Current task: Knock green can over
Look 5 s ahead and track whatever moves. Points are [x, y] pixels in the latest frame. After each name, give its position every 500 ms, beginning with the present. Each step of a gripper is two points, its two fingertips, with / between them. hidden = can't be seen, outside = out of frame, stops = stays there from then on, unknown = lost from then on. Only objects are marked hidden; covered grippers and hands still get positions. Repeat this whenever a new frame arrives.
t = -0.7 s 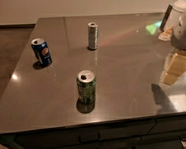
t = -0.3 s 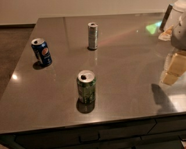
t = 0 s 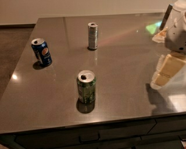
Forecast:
green can: [87, 87] [87, 87] [87, 87] [87, 87] [87, 87] [87, 86] [86, 84] [94, 76] [103, 68] [109, 63] [113, 64]
robot gripper: [153, 87]/[153, 39] [129, 92]/[134, 45] [108, 97]/[118, 51] [92, 102]/[106, 57] [83, 107]/[98, 62] [79, 104]/[92, 66] [77, 91]/[83, 74] [85, 81]/[91, 66] [94, 71]/[100, 57] [101, 68]/[105, 54] [106, 70]/[108, 56]

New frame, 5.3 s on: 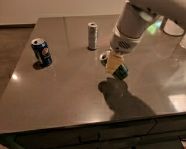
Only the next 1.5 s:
green can: [115, 65] [104, 70] [94, 75] [87, 78]
robot gripper: [108, 72]/[110, 58] [108, 78]/[110, 54] [108, 84]/[110, 50] [107, 88]/[110, 47]

